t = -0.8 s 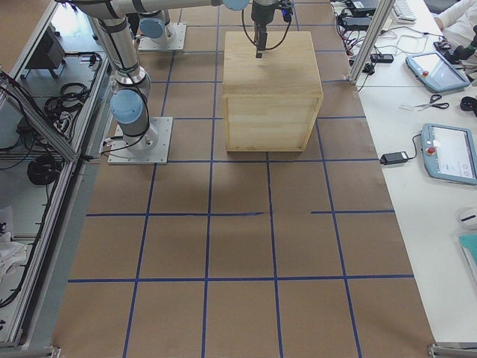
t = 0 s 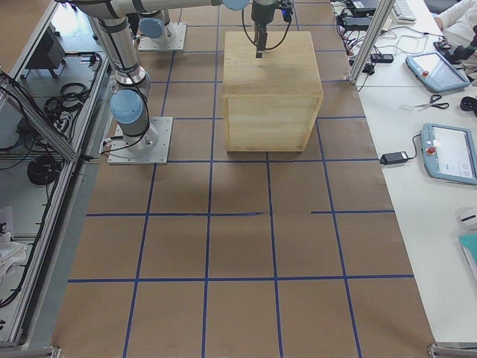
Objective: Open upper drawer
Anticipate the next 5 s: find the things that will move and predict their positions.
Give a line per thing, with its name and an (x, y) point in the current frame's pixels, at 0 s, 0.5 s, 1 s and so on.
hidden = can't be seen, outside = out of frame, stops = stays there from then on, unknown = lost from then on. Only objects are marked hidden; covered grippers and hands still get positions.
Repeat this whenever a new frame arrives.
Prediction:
wooden upper drawer: hidden hidden hidden hidden hidden hidden hidden (268, 49) (267, 40) (267, 33) (266, 26)

